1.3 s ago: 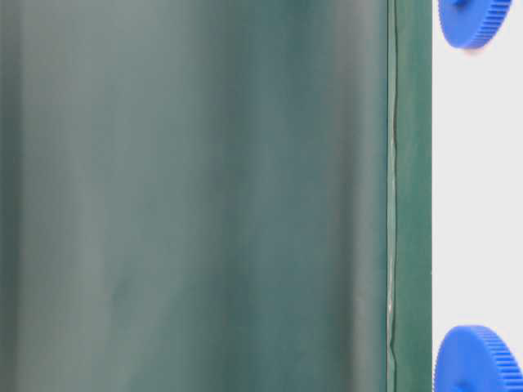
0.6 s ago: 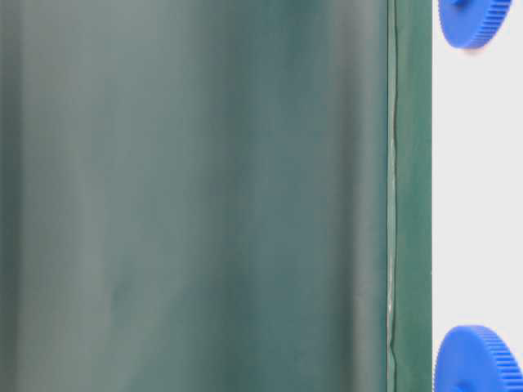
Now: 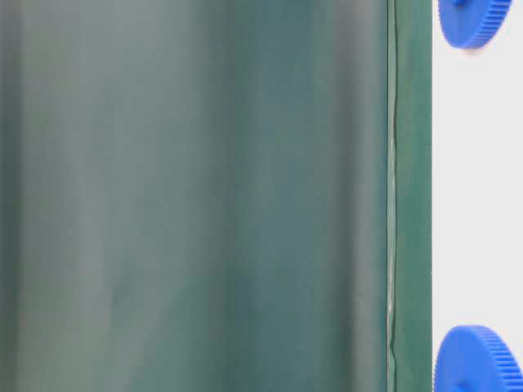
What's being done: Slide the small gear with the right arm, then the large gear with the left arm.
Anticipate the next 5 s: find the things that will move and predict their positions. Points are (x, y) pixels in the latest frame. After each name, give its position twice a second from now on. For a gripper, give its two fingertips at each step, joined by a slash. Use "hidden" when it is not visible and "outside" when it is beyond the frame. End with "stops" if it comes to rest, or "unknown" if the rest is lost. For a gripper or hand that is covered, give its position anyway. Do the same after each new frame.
small blue gear: (473, 20) (473, 21) (474, 22) (474, 24) (474, 24) (478, 87) (484, 243) (486, 261) (487, 272) (488, 268) (490, 202)
right gripper: outside outside outside outside outside (451, 97)/(449, 93) (456, 250)/(453, 246) (457, 269)/(454, 265) (458, 282)/(455, 277) (459, 277)/(456, 273) (464, 211)/(462, 207)

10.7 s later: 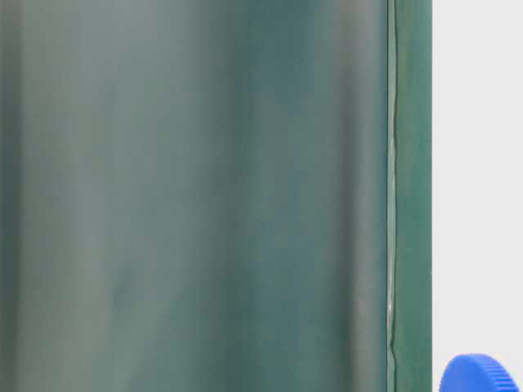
large blue gear: (477, 376) (477, 376) (477, 371) (479, 325) (481, 180) (484, 62) (484, 55) (485, 51) (485, 54) (486, 114) (486, 250)
left gripper: outside outside outside (456, 354)/(452, 353) (458, 181)/(453, 178) (459, 37)/(454, 34) (460, 21)/(454, 18) (460, 11)/(454, 8) (460, 18)/(455, 15) (461, 27)/(455, 24) outside

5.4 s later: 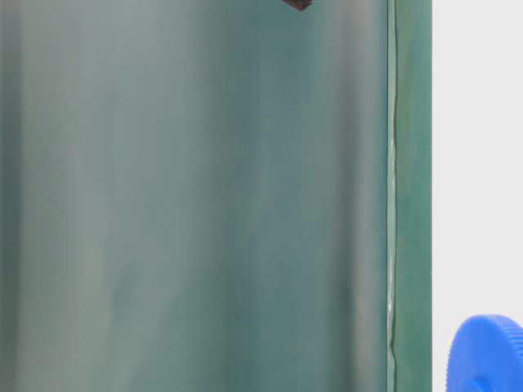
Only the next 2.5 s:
large blue gear: (487, 358) (481, 362) (477, 366) (478, 371) stops

